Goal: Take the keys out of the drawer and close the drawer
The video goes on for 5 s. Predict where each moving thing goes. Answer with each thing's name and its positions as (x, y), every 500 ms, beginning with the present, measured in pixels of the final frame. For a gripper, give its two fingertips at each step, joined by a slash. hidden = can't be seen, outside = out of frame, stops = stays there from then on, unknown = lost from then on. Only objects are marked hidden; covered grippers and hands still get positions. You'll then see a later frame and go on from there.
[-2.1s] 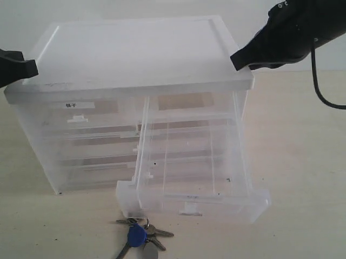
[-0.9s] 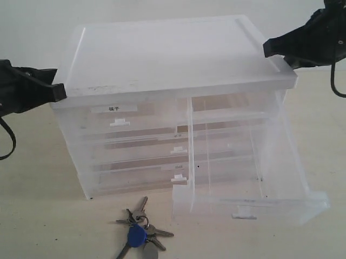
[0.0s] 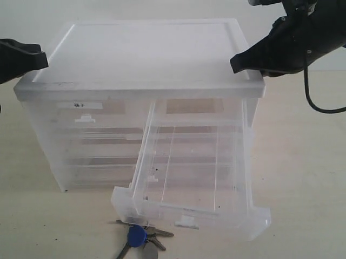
translucent plastic drawer cabinet: (142, 103) (133, 105) (133, 105) (133, 105) (139, 102) (142, 100) (143, 99) (150, 94) (160, 86) stops
small clear plastic drawer: (194, 168) (176, 176) (176, 176) (176, 176) (192, 165) (202, 159) (206, 156) (221, 140) (244, 116) (247, 114) (247, 114)
robot's left gripper: (46, 52)/(48, 52) outside (98, 128)/(98, 131) outside (200, 217)/(201, 221) (211, 161)/(212, 164) outside (237, 213)/(237, 216) (208, 129)/(209, 132) (89, 31)/(92, 34) (16, 5)/(19, 8)
robot's right gripper: (243, 75)/(244, 75) (265, 24)/(266, 24) (226, 42)/(226, 42) (225, 42)/(226, 42) (225, 43)/(225, 43) (225, 44)/(225, 44) (225, 44)/(225, 44) (225, 44)/(225, 44) (228, 43)/(228, 43) (245, 62)/(270, 43) (276, 171)/(266, 130)

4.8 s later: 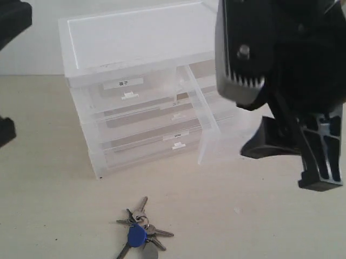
translucent plastic drawer cabinet: (161, 85) (161, 85) (162, 85) (164, 82) (158, 82) (132, 88) (128, 85) (124, 85) stops
small clear plastic drawer: (247, 114) (247, 114) (247, 112) (245, 102) (235, 101) (207, 115) (192, 102) (187, 105) (189, 110) (189, 107) (186, 95)
robot's left gripper: (23, 10)/(26, 13) (17, 5)/(20, 8) (17, 6)/(21, 9) (18, 6)/(21, 9) (34, 16)/(37, 19) (44, 24)/(47, 27) (50, 31)/(53, 34) (115, 129)/(117, 133) (177, 171)/(178, 174) (179, 131)/(180, 134) (194, 108)/(196, 111)
robot's right gripper: (245, 152)/(242, 107) (253, 152)/(246, 113) (239, 153)/(235, 126) (239, 113)/(238, 109) (232, 111)/(231, 107) (196, 108)/(195, 106) (177, 84)/(176, 82) (165, 91)/(165, 67) (188, 18)/outside outside outside

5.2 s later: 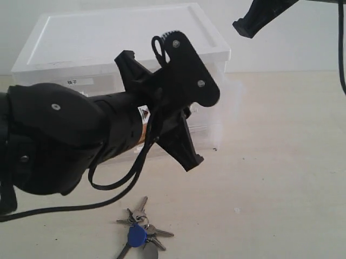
translucent plastic drawer cabinet: (124, 85) (124, 85) (124, 85) (124, 85) (124, 85) (124, 85) (125, 85) (126, 84) (131, 84) (135, 84) (139, 85)
small clear plastic drawer: (184, 89) (176, 75) (174, 72) (174, 71) (174, 70) (174, 70) (174, 70) (176, 69) (180, 69) (185, 69) (189, 71)
robot's left gripper: (185, 101)/(187, 103) (168, 81)/(169, 83) (180, 96)/(182, 98) (173, 93)/(175, 95) (168, 89)/(169, 91) (103, 14)/(105, 16) outside (26, 48)/(28, 47) (44, 53)/(46, 53) (49, 53)/(50, 52) (51, 56)/(53, 56)
robot's right gripper: outside outside outside outside outside outside (295, 2)/(295, 2) (247, 28)/(247, 28) (231, 23)/(232, 23) (228, 38)/(229, 38) (226, 41)/(227, 41)

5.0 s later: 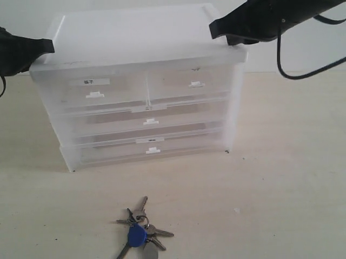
translucent plastic drawer cabinet: (139, 85) (148, 86) (152, 87) (140, 88) (136, 90) stops
small clear plastic drawer: (189, 71) (197, 72) (200, 74) (188, 79) (184, 83) stops
robot's left gripper: (51, 56)/(53, 56) (62, 54)/(63, 54) (61, 53)/(62, 53) (56, 58)/(57, 57) (46, 49)/(48, 49) outside outside outside outside outside outside
robot's right gripper: (226, 41)/(227, 41) (256, 38)/(256, 38) (249, 59)/(250, 59) (237, 76)/(238, 76) (244, 76)/(245, 76) outside outside stops

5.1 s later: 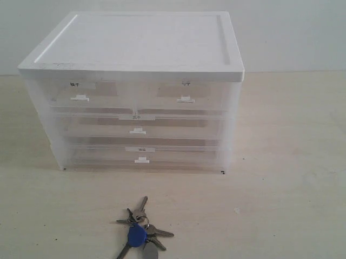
robot's right gripper: outside outside outside outside outside outside outside outside outside outside (280, 137)/(280, 136)

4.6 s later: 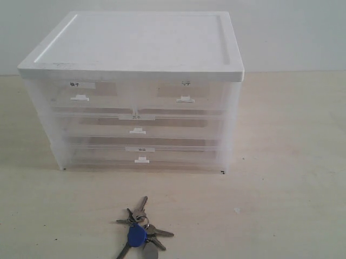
bunch of keys with blue fob: (142, 231) (142, 231) (142, 231) (142, 231) (159, 203) (162, 197) stops
robot's right gripper: outside (264, 135)/(264, 135) (157, 208)/(157, 207) (119, 252)/(119, 251) (149, 195)/(149, 195) (99, 196)/(99, 195) outside stops

